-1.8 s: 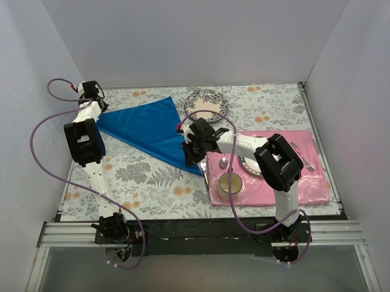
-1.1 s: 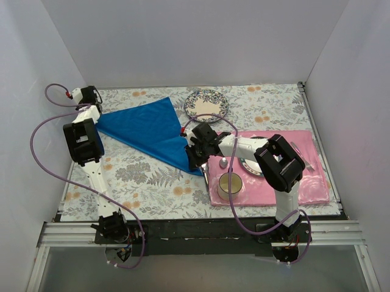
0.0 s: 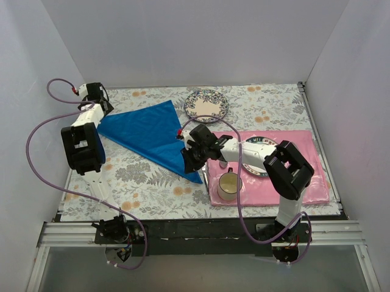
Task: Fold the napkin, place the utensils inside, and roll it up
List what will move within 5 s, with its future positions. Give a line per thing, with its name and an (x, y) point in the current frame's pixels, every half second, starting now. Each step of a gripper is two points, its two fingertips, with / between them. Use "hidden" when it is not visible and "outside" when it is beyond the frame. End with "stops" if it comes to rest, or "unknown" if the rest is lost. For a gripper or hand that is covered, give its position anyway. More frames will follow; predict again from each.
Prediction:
blue cloth napkin: (154, 135) (156, 139) (158, 143) stops
robot's left gripper: (96, 119)/(105, 112) (97, 128)/(105, 119) (107, 130)/(116, 120) (138, 134)/(149, 126) (141, 140)/(153, 132) (140, 140)/(153, 132) (140, 139)/(153, 131) (145, 139)/(157, 130) (162, 146)/(171, 138) (172, 151)/(182, 143) (163, 145)/(175, 136)
robot's right gripper: (186, 172)/(188, 170) (192, 176)/(194, 175) (192, 188)/(194, 186) (194, 169)/(202, 165) (202, 174)/(208, 171) (203, 176)/(206, 174) (202, 174)/(202, 174) (205, 174)/(205, 173) (203, 167)/(204, 167) (203, 176)/(207, 174) (204, 175)/(204, 175)

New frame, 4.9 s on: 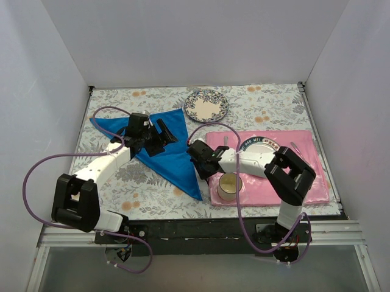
robot's left gripper: (166, 149)/(177, 140) (154, 137)/(167, 128) (159, 138)/(170, 129) (188, 167)/(200, 161) (199, 178)/(205, 175) (203, 175)/(210, 173) (202, 176)/(208, 174) (202, 174)/(207, 173) (201, 176)/(205, 175) (202, 175)/(204, 174) (198, 174)/(199, 174)
robot's right gripper: (203, 176)/(206, 175) (206, 174)/(206, 174) (206, 169)/(206, 169) (221, 139)/(228, 138) (244, 143)/(252, 142) stops

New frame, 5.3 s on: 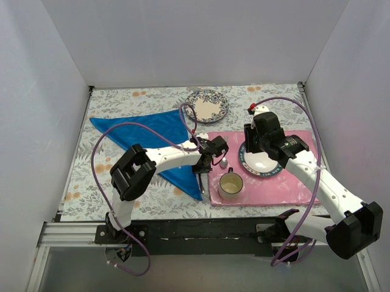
silver table knife: (199, 173) (193, 163) (161, 154) (141, 150) stops
robot's left gripper: (199, 172)/(201, 172) (195, 165)/(197, 164) (158, 151)/(159, 151) (141, 151)/(142, 150) (143, 153)/(144, 152) (142, 155)/(143, 154) (141, 156)/(145, 152) (112, 134)/(119, 123) (101, 137)/(105, 128) (91, 128)/(94, 120) (95, 123)/(95, 122)
robot's right gripper: (246, 144)/(253, 143) (245, 144)/(252, 142) (244, 144)/(252, 143) (244, 144)/(252, 143) (244, 144)/(252, 143) (244, 146)/(251, 144) (244, 146)/(251, 145) (240, 148)/(247, 147) stops

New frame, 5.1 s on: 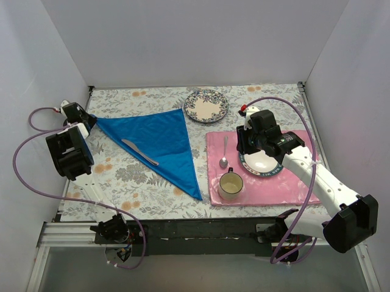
blue cloth napkin: (158, 143) (161, 145) (164, 148) stops
robot's left gripper: (95, 119)/(96, 118) (123, 116)/(123, 116) (145, 143)/(146, 142) (144, 154)/(145, 153) (139, 156)/(148, 150) (142, 134)/(148, 127) (141, 123)/(145, 116) (140, 123)/(145, 116) (138, 120)/(143, 113) (142, 125)/(146, 118) (144, 125)/(148, 118)
robot's right gripper: (238, 147)/(244, 145) (237, 147)/(244, 145) (236, 149)/(243, 147) (235, 150)/(242, 148) (235, 151)/(241, 149) (190, 145)/(196, 141) (159, 162)/(165, 158) (150, 158)/(155, 155) (151, 158)/(152, 158) (150, 162)/(151, 162) (151, 164)/(152, 164)

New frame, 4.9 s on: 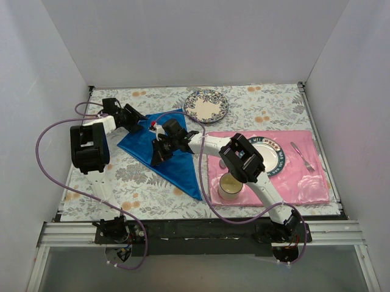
blue cloth napkin: (165, 149) (165, 149) (165, 149) (165, 149) (165, 149) (165, 149) (161, 143) (158, 141) stops
robot's left gripper: (144, 126)/(148, 119) (142, 117)/(150, 108) (184, 169)/(191, 170) (191, 198)/(199, 203) (196, 196)/(203, 201) (196, 194)/(197, 194) (180, 157)/(180, 157) (150, 142)/(151, 142) (135, 137)/(135, 137) (133, 136)/(133, 136) (132, 132)/(133, 132)
robot's right gripper: (151, 164)/(152, 164) (156, 160)/(164, 155) (221, 137)/(234, 133) (231, 149)/(244, 145) (231, 150)/(244, 146) (231, 150)/(243, 146) (229, 151)/(241, 147) (227, 151)/(239, 147) (226, 151)/(237, 147) stops

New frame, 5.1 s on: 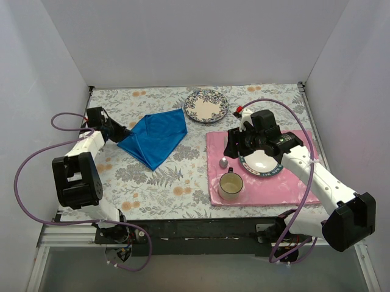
robot's left gripper: (131, 132)/(131, 132) (117, 134)/(125, 124) (128, 134)/(133, 127) (125, 142)/(130, 135) (124, 142)/(131, 134) (116, 140)/(123, 130) (120, 148)/(127, 137) (125, 154)/(130, 143) stops
robot's right gripper: (224, 153)/(235, 149) (216, 150)/(226, 147) (178, 135)/(186, 132) (168, 136)/(175, 133) (170, 136)/(177, 133) (171, 137)/(178, 133) (174, 134)/(182, 129) (150, 151)/(160, 138) (144, 164)/(150, 151) (144, 166)/(149, 153) (144, 163)/(149, 154)

